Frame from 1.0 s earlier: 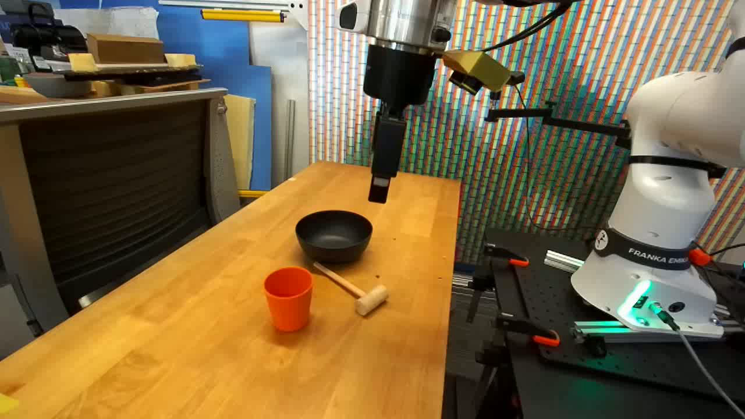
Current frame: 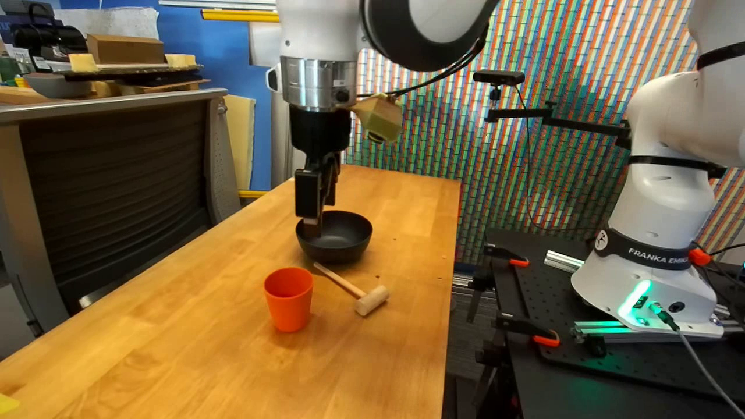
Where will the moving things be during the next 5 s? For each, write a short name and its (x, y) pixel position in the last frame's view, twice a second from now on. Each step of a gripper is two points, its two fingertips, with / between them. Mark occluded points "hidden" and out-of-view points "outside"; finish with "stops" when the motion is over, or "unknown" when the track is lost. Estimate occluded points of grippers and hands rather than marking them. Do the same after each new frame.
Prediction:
orange plastic cup: (289, 299) (289, 299) (289, 299) (289, 299) (287, 299) (279, 258) (296, 225) (324, 212) (339, 220) (341, 234) (346, 232)
gripper: (328, 204)/(315, 234) (302, 236)/(284, 268) (307, 260)/(288, 292) (305, 279)/(295, 298) (298, 287)/(297, 290) (292, 255)/(290, 257) (308, 210)/(306, 211) (342, 206)/(340, 207) (358, 213)/(356, 214) (358, 228)/(355, 230) (364, 218)/(342, 230)

